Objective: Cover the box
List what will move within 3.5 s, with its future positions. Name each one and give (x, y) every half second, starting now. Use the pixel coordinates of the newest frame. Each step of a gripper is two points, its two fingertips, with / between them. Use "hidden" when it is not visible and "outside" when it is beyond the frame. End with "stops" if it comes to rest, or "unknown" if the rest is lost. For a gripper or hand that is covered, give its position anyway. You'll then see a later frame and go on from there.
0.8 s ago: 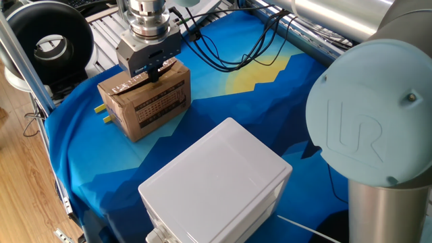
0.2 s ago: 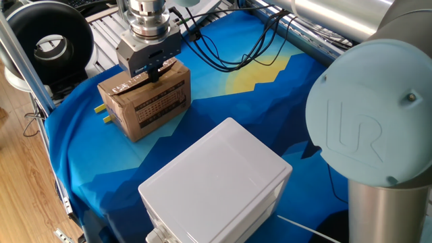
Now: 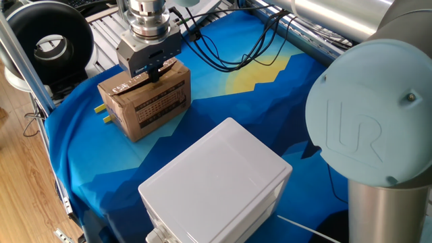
gripper: (153, 79)/(155, 78) (153, 79)/(155, 78) (153, 79)/(155, 78) (153, 79)/(155, 78) (154, 79)/(156, 77) (159, 70)/(161, 69) (174, 54)/(176, 53) (193, 45)/(195, 43)

